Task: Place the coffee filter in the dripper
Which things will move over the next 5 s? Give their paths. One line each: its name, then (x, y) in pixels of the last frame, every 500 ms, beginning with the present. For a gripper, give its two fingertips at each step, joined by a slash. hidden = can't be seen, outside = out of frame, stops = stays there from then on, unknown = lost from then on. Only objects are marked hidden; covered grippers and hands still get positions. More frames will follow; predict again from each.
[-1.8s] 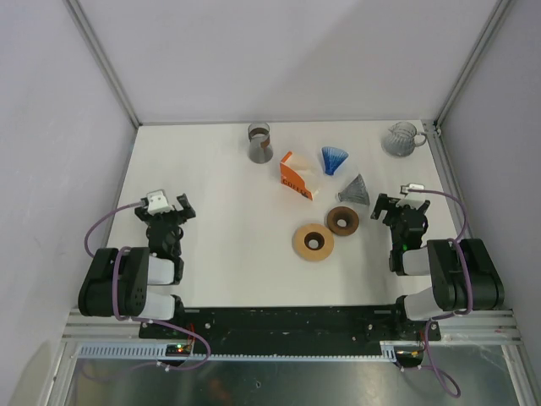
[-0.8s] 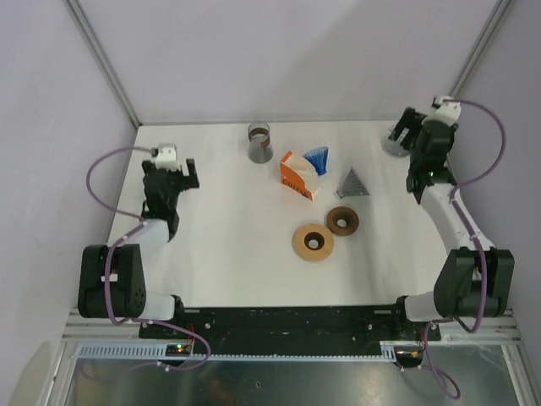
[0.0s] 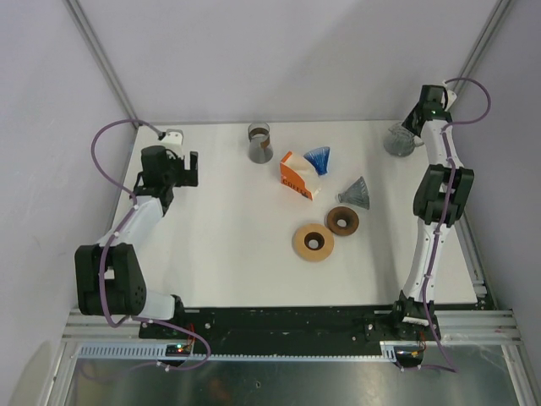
glass pitcher with handle: (402, 140) (400, 142) (394, 127) (323, 158) (267, 208) (258, 230) stops
light wooden ring: (313, 242) (313, 242) (313, 242) (313, 242) (313, 242) (313, 242) (313, 242) (313, 242) (313, 242) (308, 235) (287, 212)
blue ribbed dripper cone: (319, 159) (328, 159) (331, 159) (327, 159) (320, 159) (316, 160) (317, 159) (324, 159) (330, 159) (329, 159) (325, 159)
robot's left gripper: (167, 169)/(195, 171) (166, 170)/(194, 173) (165, 172)/(193, 176) (164, 174)/(192, 179) (161, 175)/(189, 181) (161, 175)/(189, 181) (161, 175)/(189, 181) (182, 182)/(206, 190) (194, 183)/(217, 193) stops
robot's right gripper: (410, 128)/(421, 135) (415, 138)/(415, 138) (420, 138)/(420, 138) (322, 131)/(322, 131) (271, 202)/(271, 202) (266, 219)/(266, 219) (255, 223)/(266, 219) (278, 194)/(302, 190) (317, 238)/(339, 236) (321, 243)/(329, 242) (298, 210)/(308, 207)

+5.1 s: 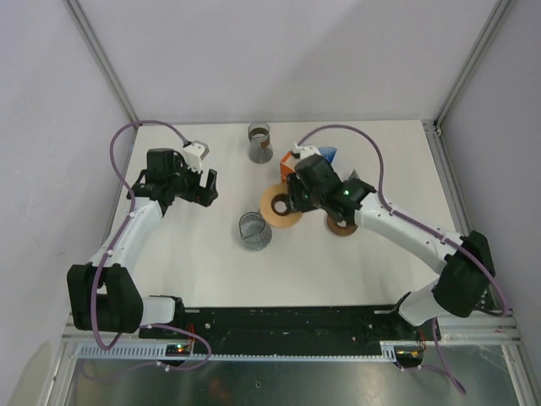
light wooden ring: (281, 206) (256, 221) (252, 225) stops
clear ribbed dripper cone: (353, 186) (355, 190) (357, 194) (356, 193) (355, 189) (352, 185) (350, 180) (312, 182) (281, 194) (273, 201) (269, 200)
robot's left gripper: (194, 184)/(217, 194) (193, 185)/(216, 195) (193, 185)/(216, 195) (193, 185)/(216, 195) (193, 185)/(216, 195) (193, 185)/(216, 195) (193, 185)/(216, 195) (205, 160)/(226, 173) (235, 146)/(253, 168) (249, 165)/(265, 185) (266, 186)/(266, 186)
robot's right gripper: (289, 204)/(300, 201) (257, 218)/(266, 212) (258, 220)/(269, 213) (253, 220)/(268, 210) (328, 168)/(353, 167) (351, 181)/(373, 183) (349, 192)/(350, 192) (309, 183)/(309, 182) (284, 210)/(284, 210) (279, 210)/(278, 210) (276, 211)/(275, 210)

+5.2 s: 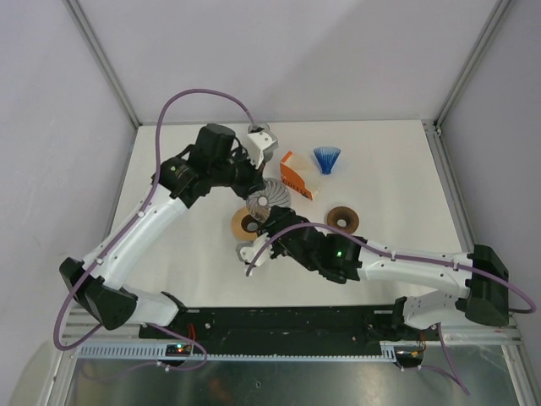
clear ribbed dripper cone: (268, 200) (242, 189) (244, 193) (247, 204) (248, 211) (248, 213) (248, 213) (248, 211) (246, 211) (250, 213) (249, 208)
robot's left gripper: (264, 185)/(264, 185) (236, 178)/(236, 178) (239, 183)/(239, 183) (243, 195)/(243, 195) (244, 201)/(244, 201) (244, 205)/(244, 205) (244, 206)/(244, 206) (243, 204)/(243, 204) (242, 203)/(242, 203) (247, 203)/(247, 203) (244, 200)/(246, 201)
robot's right gripper: (274, 214)/(272, 208) (258, 227)/(264, 194) (261, 169)/(281, 160) (257, 194)/(268, 191) (257, 203)/(260, 202) (258, 206)/(259, 206) (255, 211)/(257, 210) (254, 209)/(257, 208) (253, 208)/(256, 207) (253, 211)/(262, 207) (255, 200)/(269, 193)

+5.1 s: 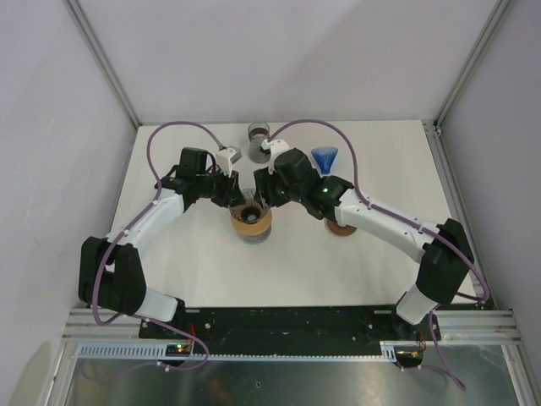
white paper coffee filter: hidden (305, 173) (305, 173) (305, 174) (307, 175) (311, 170) (307, 182) (267, 223) (256, 228) (254, 222) (253, 211)
robot's left gripper: (242, 199)/(245, 201) (235, 183)/(247, 190) (224, 174)/(240, 182) (223, 174)/(239, 182) (222, 174)/(239, 182) (223, 174)/(239, 182) (229, 161)/(242, 174) (247, 181)/(253, 203) (252, 200)/(253, 222) (254, 210)/(254, 221) (254, 213)/(254, 213)
robot's right gripper: (257, 197)/(270, 190) (309, 163)/(323, 160) (316, 179)/(324, 175) (316, 183)/(318, 182) (314, 183)/(314, 183) (323, 174)/(323, 174) (328, 174)/(328, 174) (291, 214)/(291, 214) (282, 219)/(282, 219) (279, 217)/(279, 217) (278, 216)/(278, 216)

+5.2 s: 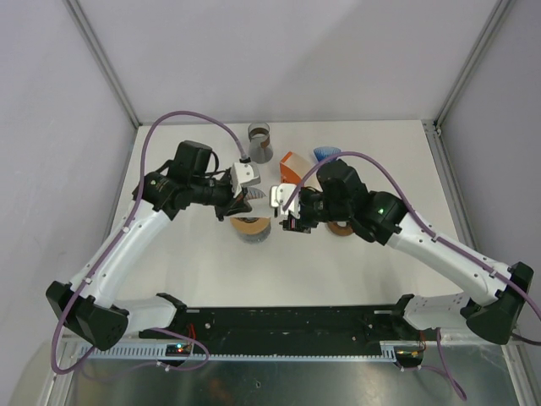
white paper coffee filter: (253, 208) (249, 203) (248, 198) (243, 191) (239, 185) (240, 183) (242, 183) (244, 194) (242, 202) (246, 200) (248, 200)
robot's left gripper: (252, 209)/(252, 209) (250, 205)/(250, 205) (249, 204)/(249, 204) (234, 182)/(234, 182) (228, 179)/(228, 179) (228, 175)/(228, 175) (227, 176)/(227, 176) (222, 178)/(235, 184) (230, 191)/(231, 191) (231, 192)/(231, 192) (220, 183)/(235, 190)
robot's right gripper: (279, 222)/(280, 204) (263, 220)/(261, 194) (253, 208)/(252, 200) (258, 213)/(258, 213) (244, 205)/(251, 184) (247, 172)/(266, 165) (254, 181)/(254, 181) (256, 193)/(256, 193) (254, 204)/(254, 204) (255, 200)/(263, 197) (255, 186)/(266, 181)

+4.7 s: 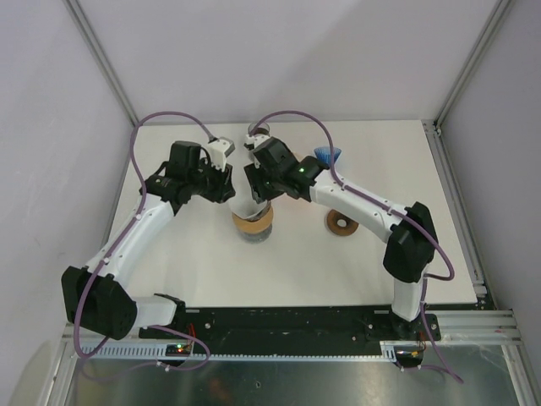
glass pitcher with handle: (254, 223) (254, 223) (254, 223) (252, 222) (251, 221) (250, 221) (250, 221) (250, 221) (250, 221) (249, 221) (231, 219)
light wooden ring: (253, 215) (253, 215) (252, 214) (249, 213) (248, 213) (247, 212) (247, 212) (247, 212) (247, 212) (246, 212) (227, 210)
clear ribbed dripper cone: (251, 205) (251, 205) (250, 204) (247, 203) (246, 203) (245, 202) (245, 202) (245, 202) (245, 202) (244, 202) (224, 200)
white paper coffee filter: (249, 200) (248, 200) (248, 200) (245, 200) (244, 199) (244, 199) (243, 198) (243, 198) (242, 197) (241, 197) (220, 196)
robot's left gripper: (228, 189)/(234, 192) (200, 174)/(220, 180) (190, 175)/(211, 179) (197, 182)/(216, 187) (216, 197)/(228, 198) (222, 200)/(228, 200) (220, 198)/(227, 198) (217, 197)/(228, 197) (211, 187)/(225, 189) (199, 183)/(215, 185) (196, 183)/(213, 184)
robot's right gripper: (255, 196)/(266, 191) (252, 183)/(252, 183) (253, 209)/(253, 209) (248, 211)/(248, 211) (249, 211)/(249, 211) (247, 210)/(247, 210) (242, 196)/(244, 194) (243, 192)/(248, 187) (286, 177)/(296, 174) (284, 220)/(284, 220) (263, 223)/(263, 223)

